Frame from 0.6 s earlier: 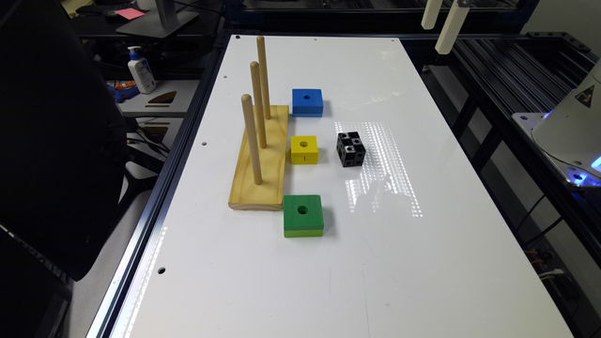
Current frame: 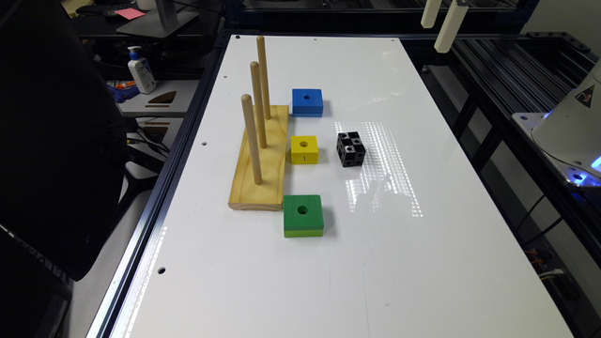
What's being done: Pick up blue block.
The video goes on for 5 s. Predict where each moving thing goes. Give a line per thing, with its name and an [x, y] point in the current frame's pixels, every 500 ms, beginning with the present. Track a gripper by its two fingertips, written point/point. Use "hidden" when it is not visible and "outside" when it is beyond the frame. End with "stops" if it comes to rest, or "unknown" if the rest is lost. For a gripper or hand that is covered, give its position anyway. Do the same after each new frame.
white robot gripper: [441, 51]/[426, 26] [425, 45]/[413, 21] [408, 39]/[399, 16] [382, 35]/[376, 13] [366, 30]/[361, 9] [344, 25]/[341, 5] [337, 34]/[335, 14] [334, 47]/[332, 26] [331, 60]/[329, 38] [324, 78]/[323, 55] [318, 77]/[317, 54]

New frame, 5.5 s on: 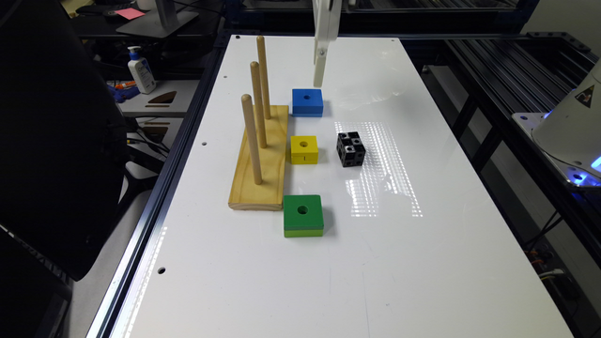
blue block: [307, 102] [307, 102] [307, 102] [307, 102] [307, 102] [307, 102] [307, 102] [307, 103] [307, 104] [307, 100] [307, 78]
white robot gripper: [317, 85]/[316, 63] [308, 100]/[308, 77] [306, 102]/[306, 78] [305, 101]/[305, 77] [304, 100]/[305, 75] [303, 106]/[304, 82] [302, 113]/[303, 88] [302, 118]/[302, 94] [302, 120]/[302, 99] [302, 116]/[302, 94] [301, 93]/[301, 74]

